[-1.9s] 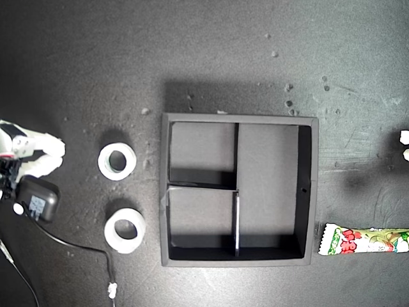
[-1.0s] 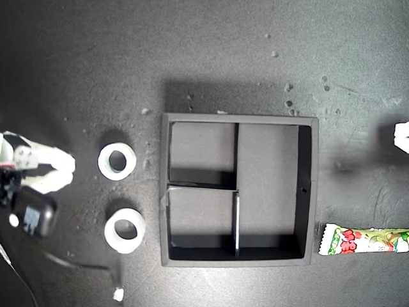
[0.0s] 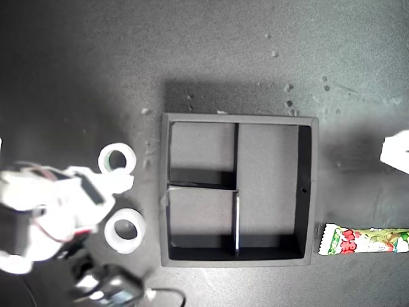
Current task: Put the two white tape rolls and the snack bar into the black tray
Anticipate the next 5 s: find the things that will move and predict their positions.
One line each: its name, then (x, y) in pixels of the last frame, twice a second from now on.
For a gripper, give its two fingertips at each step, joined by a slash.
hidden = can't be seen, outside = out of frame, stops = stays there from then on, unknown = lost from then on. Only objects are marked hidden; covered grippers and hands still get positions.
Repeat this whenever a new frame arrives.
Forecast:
small white tape roll: (117, 161) (118, 161) (129, 159) (116, 154) (104, 153) (132, 168) (204, 212) (208, 215) (201, 208) (201, 217) (202, 229)
snack bar in colorful wrapper: (377, 240) (377, 240) (377, 240) (377, 240) (377, 240) (377, 240) (377, 240) (377, 240) (378, 240) (376, 234) (373, 226)
left gripper: (132, 180)/(130, 185) (125, 166)/(127, 174) (129, 160)/(134, 170) (116, 155)/(122, 166) (105, 154)/(110, 164) (131, 167)/(134, 178) (204, 210)/(205, 221) (208, 212)/(211, 225) (202, 203)/(214, 219) (203, 211)/(213, 225) (205, 224)/(210, 234)
right gripper: (385, 143)/(381, 157) (384, 174)/(383, 183) (386, 191)/(386, 204) (388, 197)/(388, 211) outside (385, 225)/(385, 250) (360, 228)/(370, 271) (372, 223)/(379, 268) (370, 219)/(377, 255) (367, 216)/(373, 243) (367, 213)/(369, 231)

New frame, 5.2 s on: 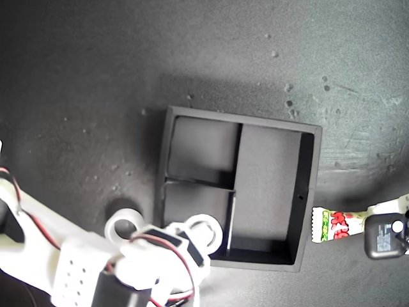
large white tape roll: (125, 230) hidden hidden hidden hidden (125, 230) (123, 227) (122, 224) (122, 211) (125, 183) hidden
snack bar in colorful wrapper: (372, 223) (373, 213) (373, 203) (355, 191) (337, 180) (318, 168) (316, 170) (314, 172) (316, 175) (324, 178) (316, 186)
left gripper: (206, 229)/(209, 238) (183, 208)/(186, 216) (160, 186)/(164, 194) (147, 199)/(150, 207) (134, 212)/(136, 219) (120, 225)/(123, 232) (121, 224)/(123, 233) (122, 222)/(124, 234) (124, 210)/(125, 223) (126, 182)/(128, 195) (155, 168)/(158, 181)
right gripper: (366, 212)/(368, 226) (368, 204)/(369, 219) (371, 195)/(371, 212) (352, 185)/(351, 204) (333, 175)/(332, 195) (314, 165)/(313, 187) (314, 168)/(313, 188) (314, 171)/(314, 190) (313, 174)/(315, 189) (309, 176)/(314, 184) (296, 186)/(302, 191)

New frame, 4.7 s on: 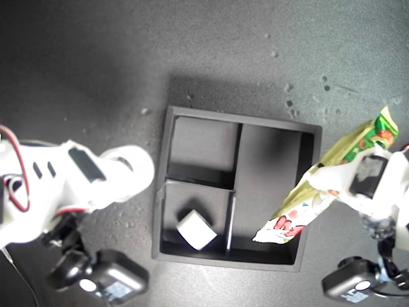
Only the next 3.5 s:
large white tape roll: (127, 171) hidden hidden hidden (204, 161) stops
snack bar in colorful wrapper: (327, 180) (308, 191) (302, 195) (298, 194) (281, 186) (278, 186) (275, 186) (272, 185)
left gripper: (127, 171)/(130, 184) (173, 167)/(177, 180) (198, 161)/(203, 175) (194, 145)/(199, 160) (140, 107)/(142, 117) (115, 125)/(115, 136) (89, 143)/(87, 154) (69, 157)/(66, 169)
right gripper: (308, 177)/(314, 182) (288, 193)/(295, 197) (281, 199)/(287, 203) (275, 198)/(285, 203) (261, 190)/(284, 198) (306, 172)/(320, 182) (351, 154)/(357, 165) (387, 140)/(386, 152)

